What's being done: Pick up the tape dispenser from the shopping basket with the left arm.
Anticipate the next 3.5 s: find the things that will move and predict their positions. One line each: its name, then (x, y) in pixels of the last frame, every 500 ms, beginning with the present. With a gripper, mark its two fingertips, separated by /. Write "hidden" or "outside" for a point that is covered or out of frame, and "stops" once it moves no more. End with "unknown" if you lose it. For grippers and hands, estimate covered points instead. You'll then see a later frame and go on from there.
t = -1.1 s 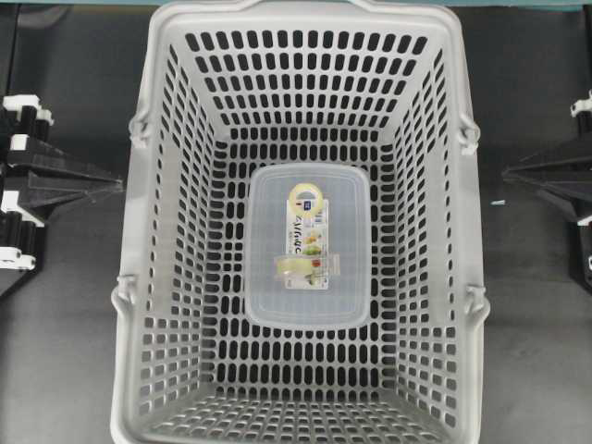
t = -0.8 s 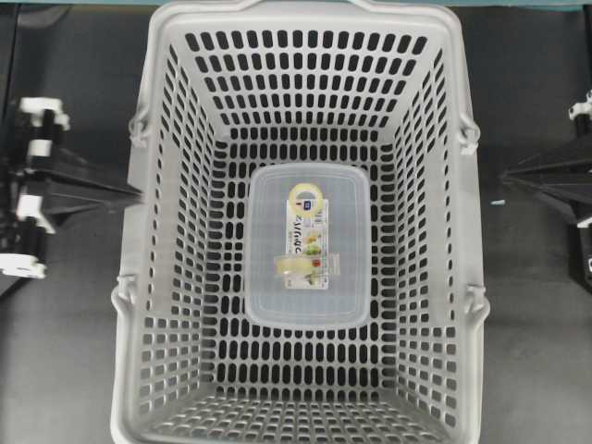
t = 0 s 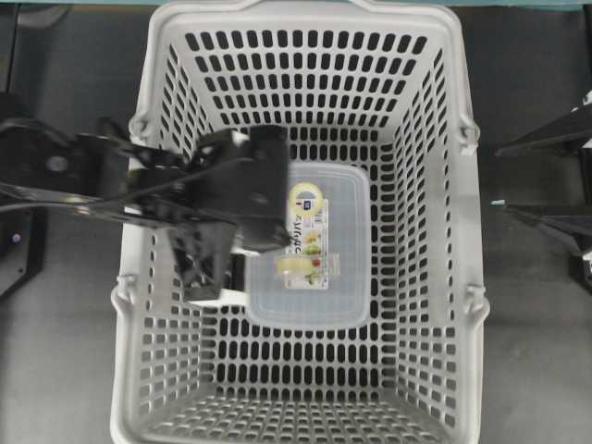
clear tape dispenser with yellowish tape: (307, 266) (307, 266) (311, 266) (324, 254) (330, 248) stops
left gripper: (265, 213)/(259, 272) (300, 238)/(296, 284) (304, 255)/(301, 277) (313, 242)/(310, 264) (317, 236)/(314, 259) stops
right gripper: (495, 153)/(502, 209) (504, 153)/(511, 209) (507, 155)/(514, 211) stops

